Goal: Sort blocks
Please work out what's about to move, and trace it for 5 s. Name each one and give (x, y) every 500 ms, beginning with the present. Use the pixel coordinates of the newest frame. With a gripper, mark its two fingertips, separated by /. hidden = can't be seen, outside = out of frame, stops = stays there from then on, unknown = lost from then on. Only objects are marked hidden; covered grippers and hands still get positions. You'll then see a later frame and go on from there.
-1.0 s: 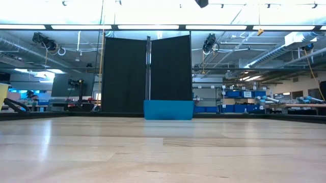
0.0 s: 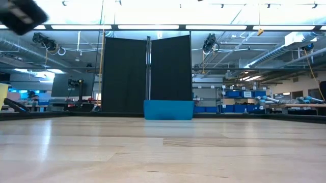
robot's left gripper: outside (108, 7)/(108, 7) (150, 22)/(150, 22) (152, 34)/(152, 34) (134, 42)/(134, 42) (109, 50)/(109, 50) (89, 56)/(89, 56) (89, 57)/(89, 56) (91, 62)/(91, 62) (90, 64)/(90, 64) (91, 70)/(91, 70)
robot's right gripper: outside outside outside (219, 19)/(219, 19) (235, 37)/(235, 37) (246, 45)/(246, 45) (258, 42)/(258, 42) (256, 48)/(256, 48) (247, 65)/(247, 65) (251, 64)/(251, 64) (251, 63)/(251, 64)

